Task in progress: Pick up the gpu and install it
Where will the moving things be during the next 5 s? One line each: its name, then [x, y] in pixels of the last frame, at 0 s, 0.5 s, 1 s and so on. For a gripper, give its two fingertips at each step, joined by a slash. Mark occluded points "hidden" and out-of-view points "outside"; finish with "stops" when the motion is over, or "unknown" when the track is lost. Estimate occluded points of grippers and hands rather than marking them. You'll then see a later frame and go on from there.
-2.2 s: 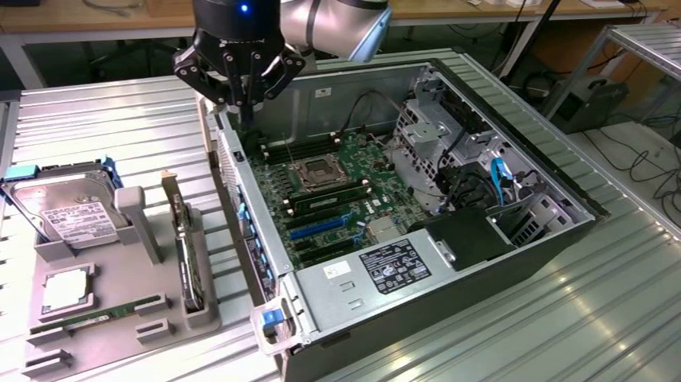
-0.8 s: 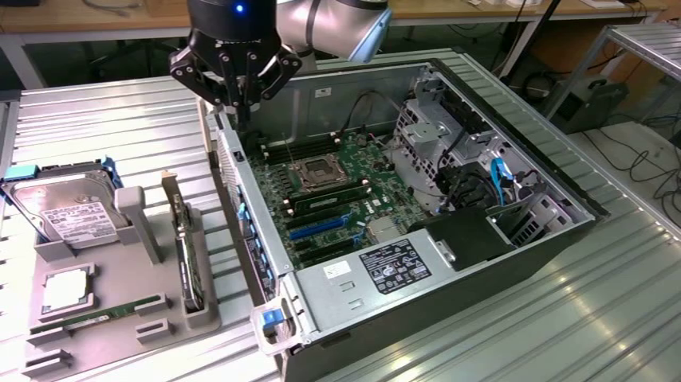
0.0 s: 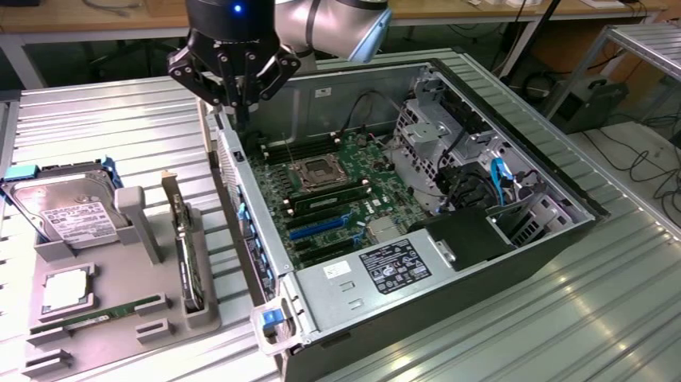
gripper: [243, 125]/[242, 125] [242, 126]/[241, 126] [241, 126]/[240, 126] [240, 126]/[239, 126] [238, 126]/[237, 126] [235, 127]/[235, 127] [233, 127]/[232, 127] [231, 128]/[230, 128] stops

